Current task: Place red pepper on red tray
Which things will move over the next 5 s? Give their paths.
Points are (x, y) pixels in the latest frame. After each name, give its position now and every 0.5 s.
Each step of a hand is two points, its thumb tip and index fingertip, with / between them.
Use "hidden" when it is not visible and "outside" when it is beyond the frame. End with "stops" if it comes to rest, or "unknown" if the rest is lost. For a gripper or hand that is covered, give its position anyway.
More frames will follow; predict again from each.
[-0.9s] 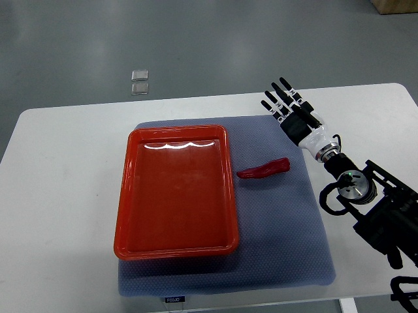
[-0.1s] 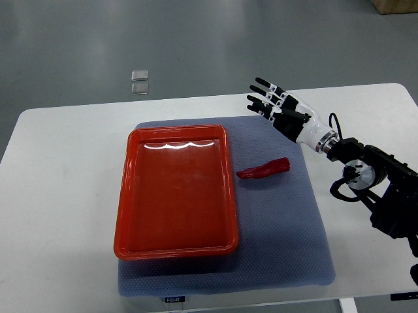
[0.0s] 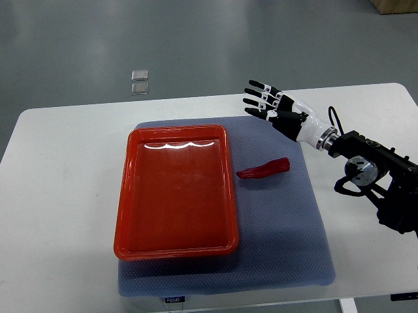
red pepper: (264, 170) (264, 170) (264, 170) (264, 170) (264, 170) (265, 170) (268, 163) (252, 120) (188, 148) (176, 172) (185, 181)
black and white robot hand: (261, 113)/(250, 82) (266, 173)/(244, 137) (268, 177)/(248, 138) (269, 181)/(247, 144) (267, 186)/(247, 156) (263, 185)/(247, 165) (264, 174)/(250, 163) (250, 132)/(234, 121) (187, 160)/(172, 151) (175, 182)/(161, 174) (183, 193)/(162, 178)

